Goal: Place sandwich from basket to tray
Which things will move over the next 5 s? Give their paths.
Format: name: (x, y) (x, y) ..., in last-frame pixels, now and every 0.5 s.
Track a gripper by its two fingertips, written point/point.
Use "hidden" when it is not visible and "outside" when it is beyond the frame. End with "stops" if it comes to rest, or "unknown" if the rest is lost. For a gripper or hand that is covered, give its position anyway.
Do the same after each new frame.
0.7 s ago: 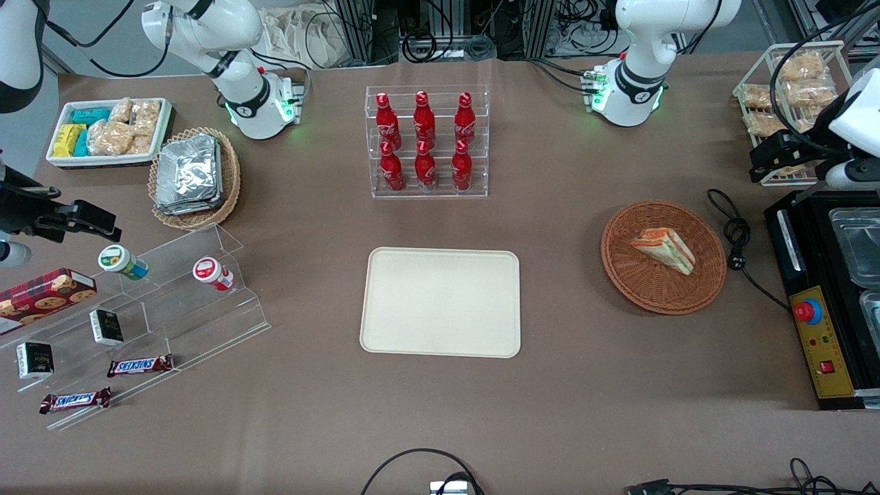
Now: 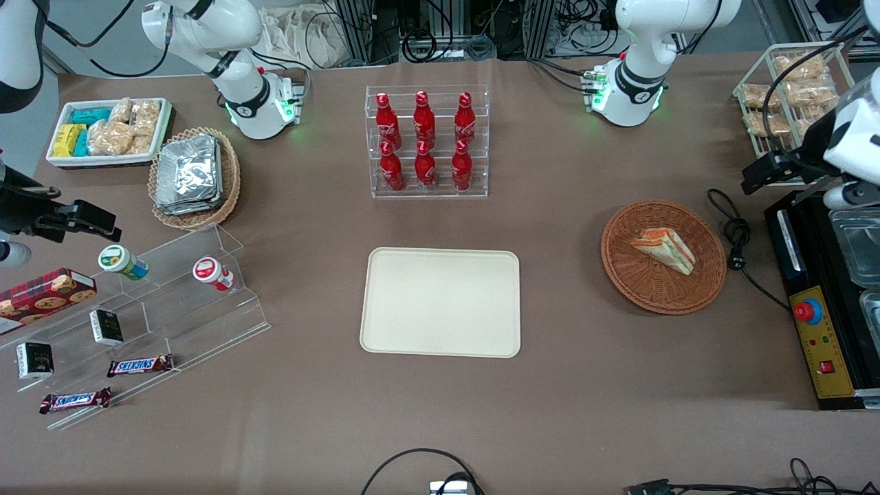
wrapped triangle sandwich: (665, 249) (665, 249) (665, 249) (665, 249) (665, 249) (665, 249) (665, 249) (671, 248) (681, 246) (691, 245) (650, 264)
gripper: (745, 191)/(799, 179) (714, 217)/(753, 195) (694, 228)/(725, 203) (680, 236)/(706, 212) (674, 247)/(695, 222) (663, 255)/(681, 228) (656, 257)/(672, 233) (657, 252)/(665, 242) (662, 241)/(670, 234) (687, 231)/(700, 228) (640, 245)/(654, 244)

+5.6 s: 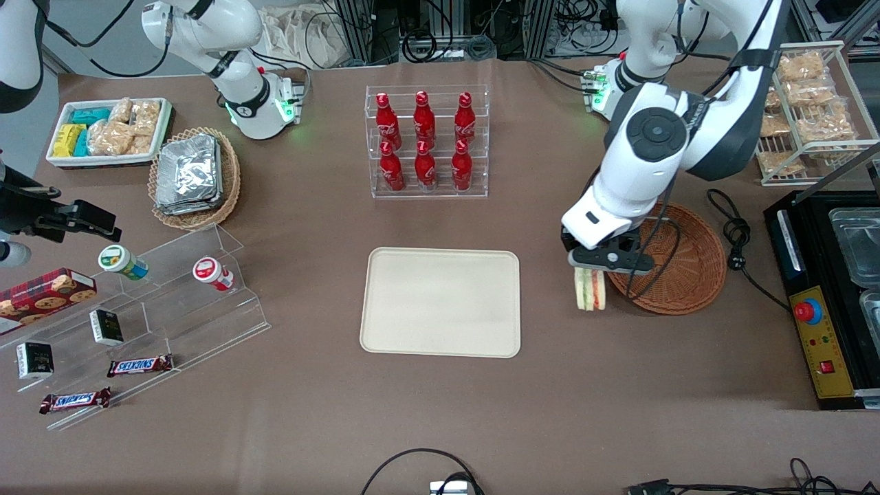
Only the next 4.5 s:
wrapped triangle sandwich: (588, 281) (531, 296) (506, 302) (489, 305) stops
gripper: (580, 258)/(594, 260) (523, 275)/(536, 276) (499, 288)/(511, 290) (482, 291)/(494, 293) (478, 291)/(498, 295) (466, 295)/(503, 298) (489, 308)/(532, 304) (585, 324)/(631, 310) (664, 306)/(713, 294) (719, 293)/(772, 284)

